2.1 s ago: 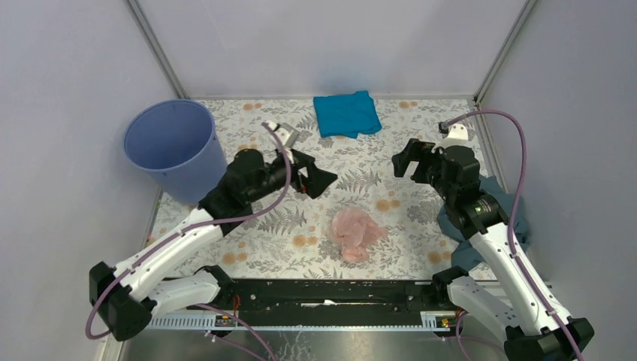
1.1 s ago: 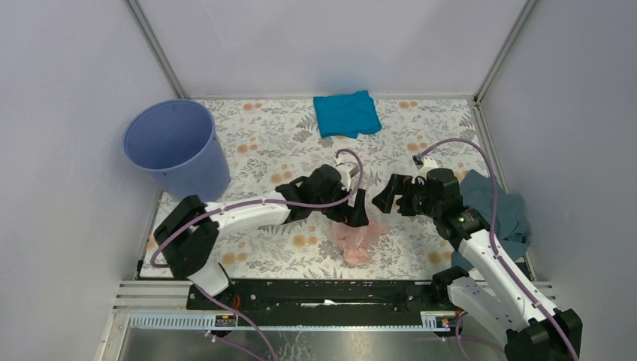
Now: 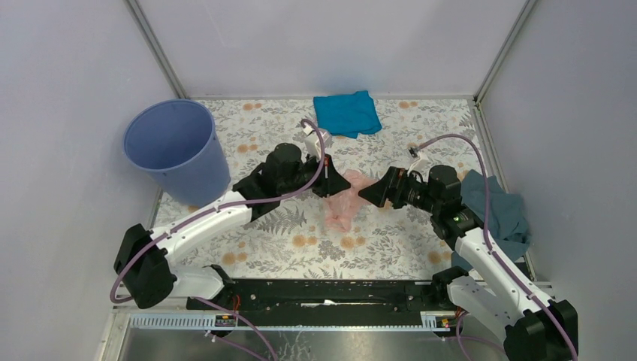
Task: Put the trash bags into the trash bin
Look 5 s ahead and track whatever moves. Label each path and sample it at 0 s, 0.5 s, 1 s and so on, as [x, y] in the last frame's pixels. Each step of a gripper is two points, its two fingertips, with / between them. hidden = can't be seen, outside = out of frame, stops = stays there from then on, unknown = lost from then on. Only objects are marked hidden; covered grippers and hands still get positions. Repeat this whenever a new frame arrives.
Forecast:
pink plastic trash bag: [345, 199] [346, 194] [342, 181] [351, 174] [354, 179] [342, 163] [328, 146] [327, 158] [335, 167] [339, 172] [316, 174]
robot's left gripper: [350, 184]/[350, 184] [333, 170]/[350, 181] [308, 149]/[319, 149] [330, 157]/[323, 164] [333, 163]/[326, 167] [328, 160]/[328, 160] [310, 142]/[310, 142] stops
robot's right gripper: [359, 192]/[375, 191] [368, 184]/[368, 184] [370, 172]/[370, 172] [384, 170]/[384, 170] [383, 176]/[383, 176] [383, 183]/[390, 174] [371, 183]/[389, 178] [332, 178]/[344, 181] [363, 186]/[363, 186] [382, 188]/[397, 188] [329, 197]/[351, 189]

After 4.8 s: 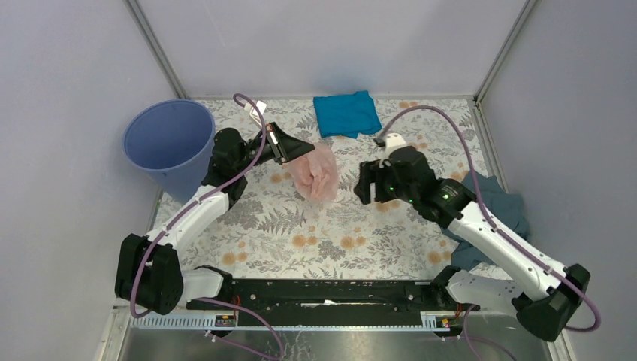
pink plastic trash bag: [315, 174] [317, 174] [319, 168] [360, 173] [363, 185] [350, 205] [341, 181] [333, 161] [314, 128] [321, 155] [329, 186]
robot's left gripper: [314, 145]/[314, 145] [314, 145]/[314, 145] [316, 145]/[316, 145] [307, 153]/[319, 149] [334, 189]/[350, 185] [334, 179]/[350, 181] [315, 158]/[315, 158] [322, 150]/[322, 150] [298, 121]/[298, 121] [319, 153]/[319, 153] [307, 184]/[307, 184]
robot's right gripper: [355, 190]/[376, 183] [316, 194]/[327, 191] [326, 179]/[326, 179] [380, 180]/[380, 180] [375, 192]/[375, 192] [365, 201]/[365, 201] [386, 186]/[386, 186] [374, 176]/[374, 176] [377, 138]/[377, 138] [362, 155]/[362, 155] [373, 186]/[373, 186]

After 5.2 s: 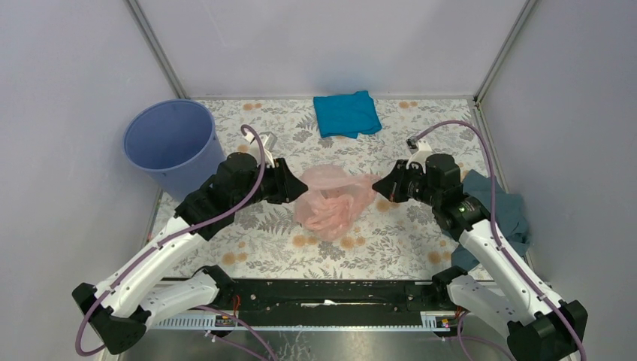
pink plastic trash bag: [333, 200] [340, 195] [342, 196] [340, 195] [329, 198] [322, 206] [321, 207] [320, 207] [321, 207] [321, 209] [327, 181]
robot's left gripper: [299, 186]/[307, 187] [295, 219]/[312, 217] [318, 218]/[327, 212] [321, 209]/[321, 209] [296, 204]/[296, 204] [290, 207]/[290, 207] [291, 211]/[291, 211] [291, 212]/[291, 212] [297, 217]/[298, 217] [301, 231]/[308, 230] [292, 218]/[292, 218]
robot's right gripper: [374, 185]/[374, 185] [378, 185]/[378, 185] [379, 185]/[379, 185] [376, 195]/[376, 195] [368, 211]/[382, 210] [364, 224]/[375, 225] [360, 230]/[368, 231] [358, 232]/[363, 233] [358, 229]/[358, 229] [359, 228]/[359, 228] [369, 215]/[369, 215]

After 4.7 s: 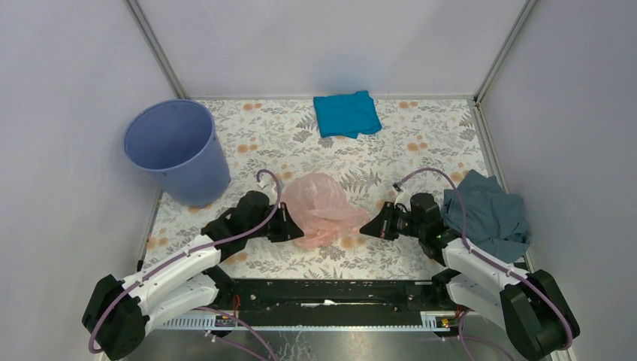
pink plastic trash bag: [320, 210] [332, 155] [337, 136] [337, 96] [334, 153] [338, 126] [327, 158] [326, 173] [325, 174] [324, 174] [325, 182]
robot's left gripper: [302, 233]/[302, 233] [308, 158]/[308, 158] [282, 115]/[282, 115] [288, 74]/[288, 74] [284, 223]/[284, 223] [296, 153]/[296, 153] [301, 199]/[301, 199] [307, 214]/[307, 214] [310, 213]/[310, 213] [311, 213]/[311, 213] [319, 214]/[319, 214]
robot's right gripper: [360, 230]/[360, 230] [376, 160]/[376, 160] [381, 143]/[381, 143] [383, 97]/[383, 97] [369, 221]/[369, 221] [373, 172]/[373, 172] [366, 204]/[366, 204] [374, 218]/[379, 218] [363, 227]/[385, 224] [369, 214]/[386, 212] [355, 214]/[356, 213]

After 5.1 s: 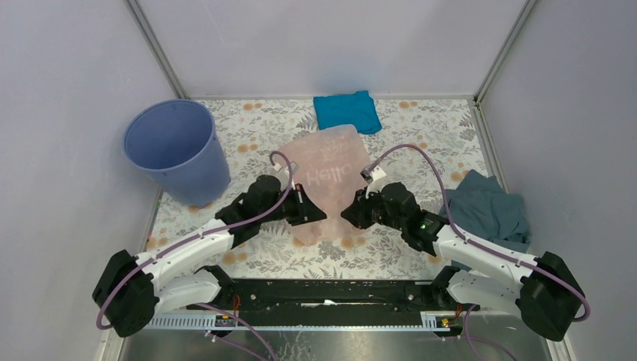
pink plastic trash bag: [325, 184] [325, 190] [324, 190] [323, 191] [325, 194] [343, 197] [361, 200] [361, 198] [379, 200] [431, 207] [459, 204]
blue trash bin: [176, 152] [176, 152] [176, 152] [176, 152] [176, 152] [176, 152] [176, 152] [180, 154] [202, 159] [253, 171] [296, 175]
robot's left gripper: [326, 215]/[326, 215] [335, 208]/[335, 208] [337, 209]/[337, 209] [339, 210]/[339, 210] [271, 166]/[303, 165] [209, 123]/[243, 114] [197, 132]/[221, 125] [206, 133]/[219, 130] [250, 136]/[251, 136] [298, 163]/[300, 163] [345, 181]/[348, 183]
robot's right gripper: [341, 213]/[343, 213] [332, 224]/[335, 222] [326, 229]/[335, 222] [321, 222]/[325, 220] [341, 217]/[341, 217] [368, 209]/[368, 209] [373, 211]/[373, 211] [369, 211]/[369, 211] [385, 199]/[385, 199] [453, 172]/[453, 172] [477, 167]/[477, 167]

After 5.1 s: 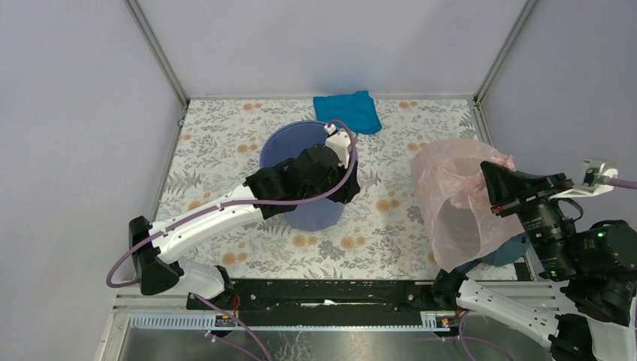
pink plastic trash bag: [464, 202] [399, 157] [336, 133] [327, 125] [324, 154] [355, 144] [351, 145] [347, 146] [333, 143] [342, 147] [334, 149]
robot's left gripper: [348, 183]/[359, 188] [310, 178]/[331, 197] [256, 184]/[271, 205] [256, 181]/[271, 204] [265, 159]/[288, 170] [260, 172]/[285, 181] [223, 164]/[247, 166] [217, 170]/[241, 170] [242, 158]/[266, 157] [292, 151]/[309, 152] [259, 159]/[284, 163]
robot's right gripper: [482, 158]/[482, 158] [370, 96]/[370, 96] [300, 62]/[300, 62] [400, 105]/[400, 105] [380, 125]/[380, 125] [410, 122]/[410, 122] [373, 125]/[373, 125] [391, 96]/[391, 96] [365, 96]/[365, 96] [354, 90]/[354, 90] [337, 106]/[337, 106]

